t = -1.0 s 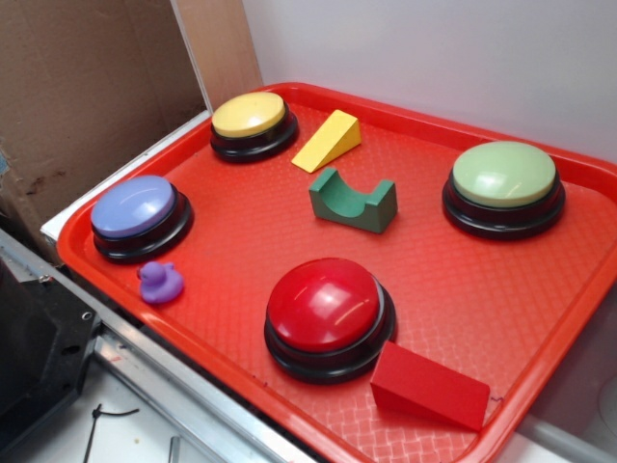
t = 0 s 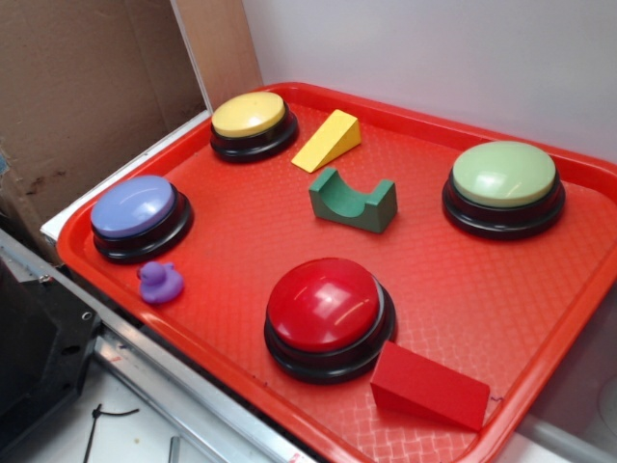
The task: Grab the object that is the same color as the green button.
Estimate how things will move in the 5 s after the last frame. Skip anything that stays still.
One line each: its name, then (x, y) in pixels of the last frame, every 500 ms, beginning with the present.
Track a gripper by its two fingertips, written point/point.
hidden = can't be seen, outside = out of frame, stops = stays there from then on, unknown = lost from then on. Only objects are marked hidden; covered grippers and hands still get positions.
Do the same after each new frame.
green arch block: (353, 202) (353, 202) (353, 202) (353, 202) (353, 202) (353, 202) (353, 202) (353, 202) (353, 202) (360, 201) (354, 187)
robot's right gripper: outside outside/(216, 23) outside/(200, 35) (231, 4)/(177, 47) (283, 10)/(242, 56) (333, 83)/(294, 122) (339, 147)/(303, 181) (329, 182)/(292, 214) (328, 191)/(291, 225) (375, 192)/(337, 230) (372, 199)/(345, 227)

